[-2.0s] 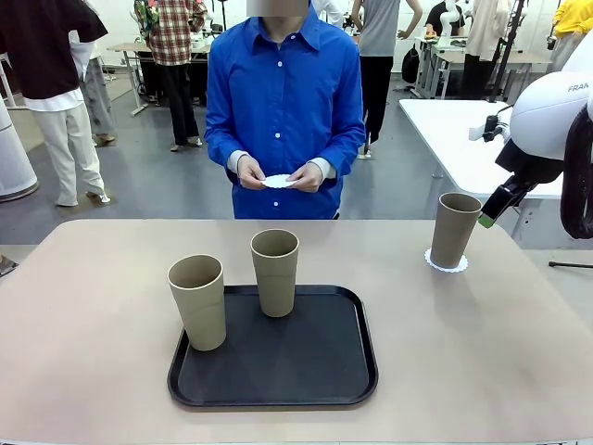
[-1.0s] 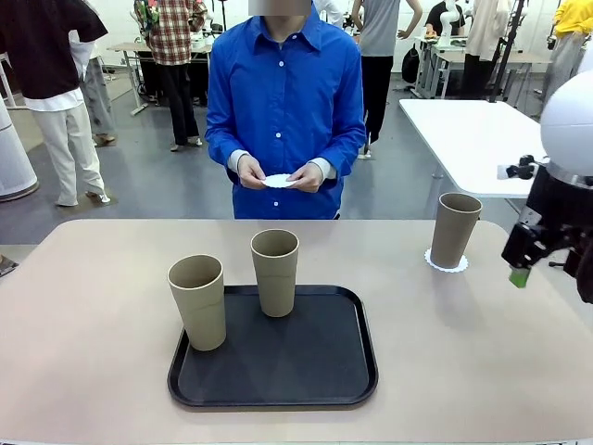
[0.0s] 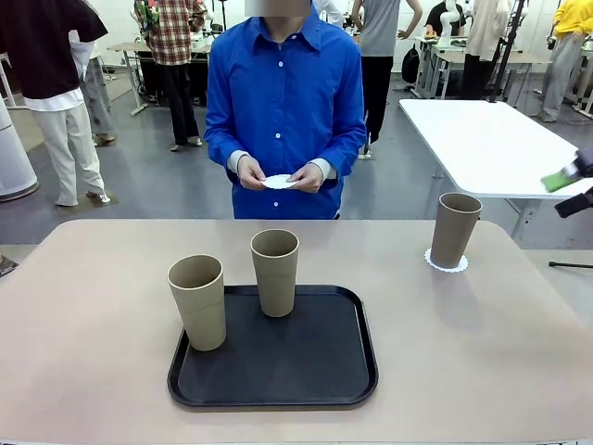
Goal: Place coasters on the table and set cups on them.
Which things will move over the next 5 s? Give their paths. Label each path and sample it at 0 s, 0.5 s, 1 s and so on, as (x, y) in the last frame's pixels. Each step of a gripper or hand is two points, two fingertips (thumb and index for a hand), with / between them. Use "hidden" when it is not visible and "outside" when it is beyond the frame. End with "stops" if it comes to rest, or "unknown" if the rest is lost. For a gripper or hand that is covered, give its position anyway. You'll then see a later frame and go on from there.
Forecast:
white scalloped paper coaster: (279, 182) (279, 181) (279, 181) (280, 182) (249, 177) (120, 227) (105, 247) (100, 256) stops
white scalloped paper coaster: (280, 182) (280, 181) (281, 181) (283, 181) (284, 175) (290, 168) (291, 169) (283, 175) (269, 184) (259, 186) (264, 188)
hand on the left: (264, 179)/(265, 185) (265, 179)/(265, 185) (265, 179)/(265, 184) (265, 180)/(264, 185) (233, 172)/(239, 181) (112, 217)/(100, 217) (98, 236)/(86, 235) (176, 207)/(173, 215) (257, 186)/(258, 192) (246, 188)/(248, 193) (250, 189)/(251, 196)
hand on the right: (289, 180)/(290, 186) (290, 180)/(290, 186) (291, 180)/(291, 186) (291, 181)/(292, 189) (293, 178)/(289, 183) (305, 169)/(296, 176) (305, 169)/(296, 176) (296, 174)/(290, 181) (279, 184)/(275, 190) stops
robot's right gripper: (557, 214)/(542, 190) outside outside outside stops

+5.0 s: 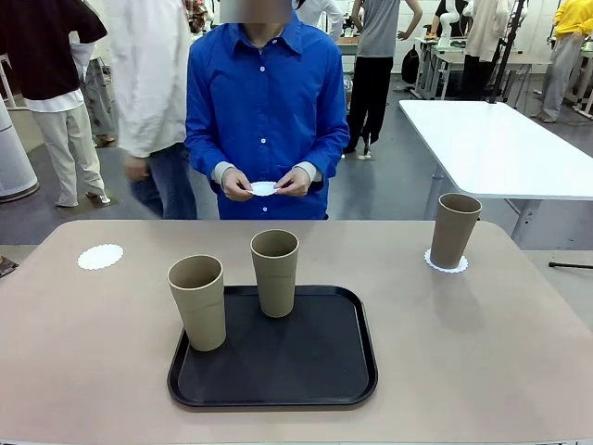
white scalloped paper coaster: (264, 188) (278, 187) (284, 187) (286, 185) (285, 185) (287, 185) (286, 186) stops
hand on the left: (250, 189)/(251, 196) (266, 188)/(267, 194) (272, 187)/(272, 192) stops
hand on the right: (276, 186)/(276, 192) (289, 186)/(289, 192) (294, 186)/(295, 191) stops
robot's left gripper: outside (9, 223)/(13, 238) (80, 254)/(84, 236) (103, 274)/(103, 247) (102, 275)/(103, 247) (105, 262)/(124, 234) (106, 255)/(134, 232) (114, 279)/(138, 255) (114, 289)/(139, 263) (115, 286)/(140, 260) (125, 300)/(149, 269)

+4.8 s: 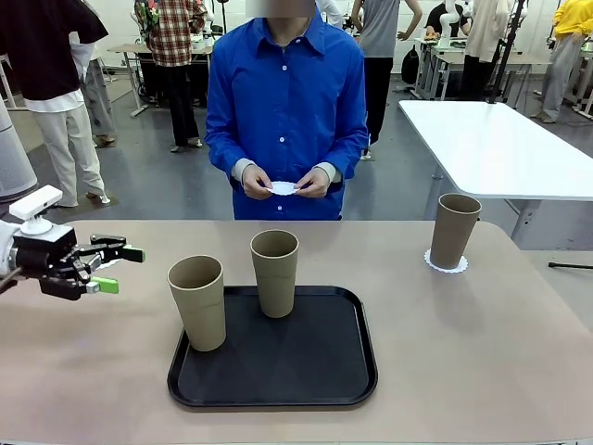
tan plastic cup: (199, 301) (199, 301) (199, 301) (199, 301) (199, 301) (199, 301) (199, 301) (199, 301) (200, 302) (204, 303) (211, 301)
robot's left gripper: (119, 287)/(144, 257) (140, 312)/(161, 281) (152, 302)/(172, 271) (165, 326)/(182, 296) (167, 324)/(185, 294) (174, 326)/(193, 296) (181, 330)/(201, 300) (188, 336)/(208, 305) (197, 341)/(218, 310) (207, 344)/(228, 313) (215, 343)/(233, 317)

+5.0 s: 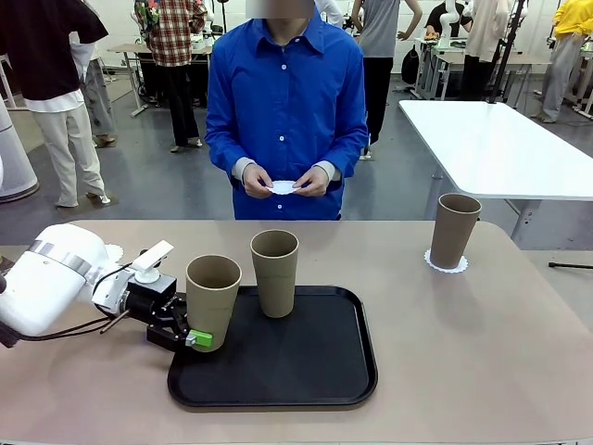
tan plastic cup: (211, 301) (187, 256) (165, 195) (158, 168) (129, 159) (79, 140) (48, 129) (39, 134) (46, 154) (52, 174) (64, 196)
robot's left gripper: (215, 343)/(233, 317) (204, 322)/(224, 295) (178, 236)/(199, 212) (173, 217)/(196, 194) (161, 214)/(183, 192) (93, 178)/(106, 160) (66, 162)/(77, 147) (62, 162)/(72, 147) (63, 165)/(73, 151) (67, 193)/(81, 181) (81, 224)/(94, 211)

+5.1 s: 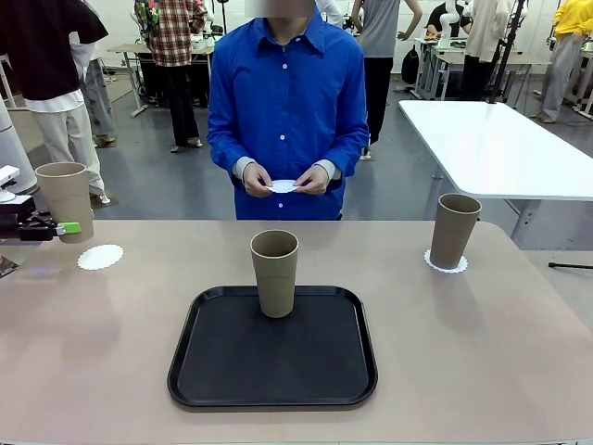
tan plastic cup: (67, 201) (81, 215) (82, 217) (84, 219) (84, 220) (84, 221) (88, 222) stops
robot's left gripper: (83, 227)/(95, 214) (95, 240)/(107, 227) (97, 246)/(109, 233) (97, 246)/(109, 233) (97, 246)/(109, 233) (97, 247)/(109, 234) (101, 247)/(113, 234) (105, 249)/(117, 235) (101, 251)/(116, 235) stops

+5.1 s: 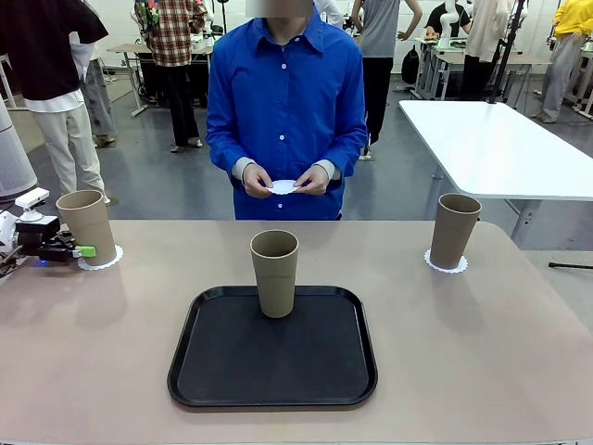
robot's left gripper: (97, 252)/(113, 236) (89, 253)/(107, 238) (79, 256)/(100, 242) (73, 255)/(94, 241) (50, 252)/(72, 237) (32, 253)/(51, 235) (16, 239)/(26, 214) outside stops

